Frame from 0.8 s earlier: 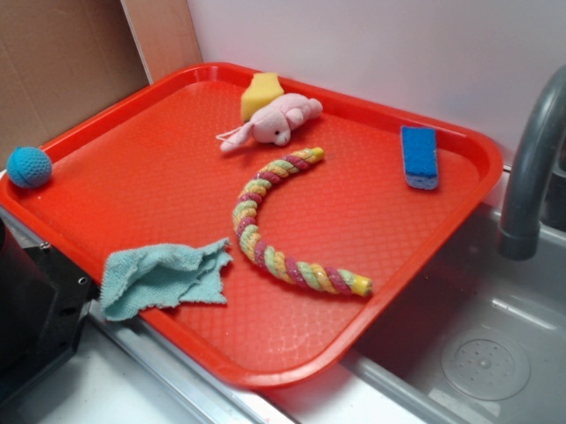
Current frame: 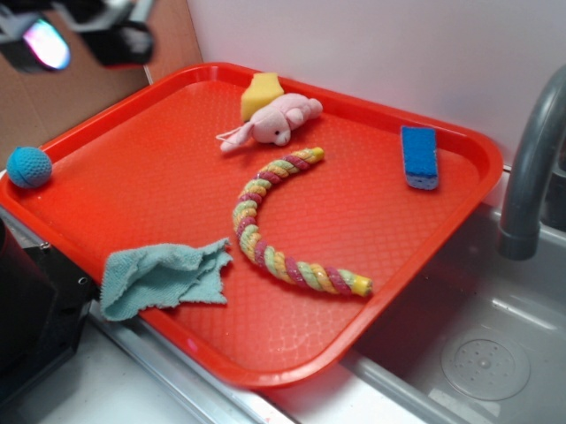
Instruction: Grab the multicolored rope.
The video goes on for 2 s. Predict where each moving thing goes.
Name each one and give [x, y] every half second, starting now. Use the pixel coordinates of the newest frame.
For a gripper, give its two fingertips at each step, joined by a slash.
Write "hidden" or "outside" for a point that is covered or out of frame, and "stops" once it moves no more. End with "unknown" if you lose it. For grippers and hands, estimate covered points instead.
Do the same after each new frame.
multicolored rope: [253, 239] [253, 239] [254, 239] [211, 193] [139, 117]
black robot gripper: [52, 64]/[119, 60] [126, 122]/[184, 117] [200, 181]/[248, 174] [193, 145]/[228, 140] [131, 48]/[150, 45]

